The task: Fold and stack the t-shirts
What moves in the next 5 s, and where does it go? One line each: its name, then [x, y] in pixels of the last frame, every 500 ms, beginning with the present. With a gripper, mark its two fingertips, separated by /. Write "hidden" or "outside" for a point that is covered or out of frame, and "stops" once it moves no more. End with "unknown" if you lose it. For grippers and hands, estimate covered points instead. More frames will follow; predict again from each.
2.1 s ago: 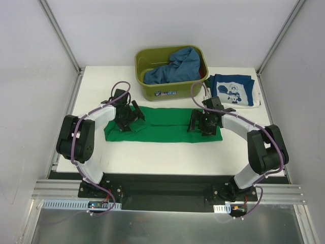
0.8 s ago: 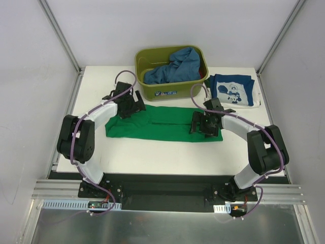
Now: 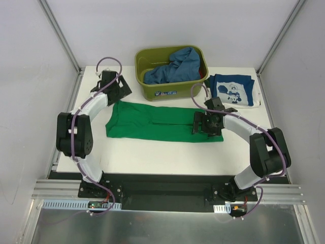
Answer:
green t-shirt: [162, 123] [163, 124] [158, 125] [145, 130] [141, 126] [141, 126] [141, 126] [141, 127] [141, 128] [141, 130] [139, 127]
robot's left gripper: [117, 100]/[130, 93] [127, 128]/[140, 120] [119, 120]/[131, 110] [112, 107]/[123, 97] [111, 95]/[123, 85] [140, 135]/[156, 134] [156, 168]/[170, 175] [157, 171]/[166, 177] [158, 173]/[158, 173] [161, 181]/[161, 181] [161, 170]/[161, 170]
robot's right gripper: [193, 133]/[208, 135] [187, 117]/[202, 118] [177, 141]/[191, 141] [158, 161]/[172, 158] [163, 153]/[177, 149] [184, 151]/[199, 153] [183, 155]/[197, 157] [179, 157]/[192, 159] [181, 156]/[184, 157] [185, 155]/[185, 155] [182, 149]/[182, 149]

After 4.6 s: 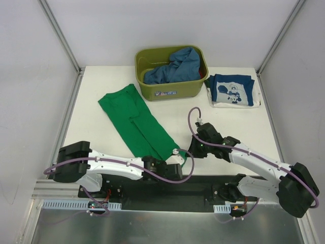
green t-shirt: [141, 130] [138, 126] [136, 122] [133, 119] [133, 118] [133, 118] [133, 118] [133, 118] [133, 118] [132, 118] [147, 132]
robot's left gripper: [162, 181]/[162, 181] [156, 160]/[156, 160] [132, 140]/[132, 140] [123, 132]/[123, 132] [119, 129]/[129, 127] [118, 129]/[135, 125] [134, 143]/[149, 141] [140, 152]/[148, 152] [136, 154]/[142, 155] [137, 152]/[139, 152] [152, 162]/[152, 162]
robot's right gripper: [186, 155]/[186, 155] [175, 141]/[175, 141] [155, 118]/[155, 118] [151, 111]/[151, 111] [146, 109]/[153, 109] [144, 118]/[158, 117] [160, 133]/[175, 134] [162, 133]/[176, 135] [158, 130]/[167, 133] [160, 130]/[165, 132] [173, 139]/[173, 139]

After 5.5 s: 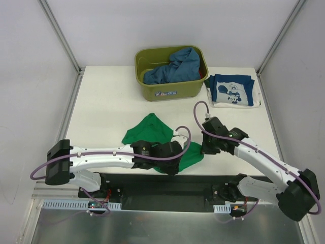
green t-shirt: [161, 145] [161, 144] [160, 143] [161, 141] [163, 142] [161, 140] [158, 136] [152, 134] [150, 134] stops
robot's left gripper: [178, 171]/[178, 171] [165, 160]/[165, 160] [158, 156]/[158, 156] [176, 168]/[176, 168] [180, 168]/[180, 168] [168, 160]/[168, 160] [153, 151]/[153, 151] [141, 147]/[141, 147] [129, 152]/[140, 146] [140, 144]/[154, 138] [135, 142]/[149, 135]
robot's right gripper: [202, 152]/[202, 152] [192, 132]/[192, 132] [181, 122]/[181, 122] [195, 129]/[195, 129] [197, 129]/[197, 129] [185, 122]/[185, 122] [171, 114]/[171, 114] [156, 111]/[156, 111] [141, 112]/[156, 109] [156, 120]/[171, 119] [152, 126]/[165, 126]

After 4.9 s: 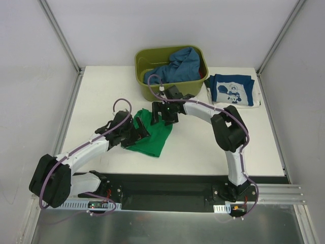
green t-shirt: [148, 133] [153, 145] [153, 145] [153, 143] [152, 141] [152, 140] [152, 140] [152, 140] [151, 141] [171, 132] [200, 113]
robot's left gripper: [136, 143]/[150, 135] [134, 139]/[147, 134] [132, 141]/[140, 138] [135, 137]/[138, 136] [135, 136]/[137, 135] [119, 124]/[132, 118] [115, 138]/[129, 131] [112, 139]/[126, 131] [111, 138]/[125, 130] [110, 138]/[124, 129] [107, 139]/[121, 130]
robot's right gripper: [151, 124]/[165, 124] [159, 151]/[174, 149] [160, 134]/[176, 131] [149, 125]/[162, 125] [148, 123]/[161, 123] [169, 111]/[184, 108] [164, 131]/[179, 126] [163, 137]/[176, 132] [165, 137]/[165, 137] [182, 123]/[182, 123] [211, 105]/[211, 105]

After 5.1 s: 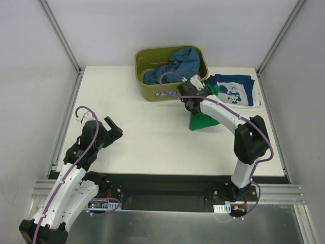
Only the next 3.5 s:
green t-shirt: [205, 110] [220, 95] [228, 80] [227, 80] [230, 86] [233, 88] stops
robot's right gripper: [214, 102]/[214, 102] [228, 87]/[228, 87] [235, 67]/[235, 67] [233, 68]/[233, 68] [243, 81]/[243, 81] [237, 84]/[253, 81] [236, 79]/[254, 79] [215, 114]/[232, 117]

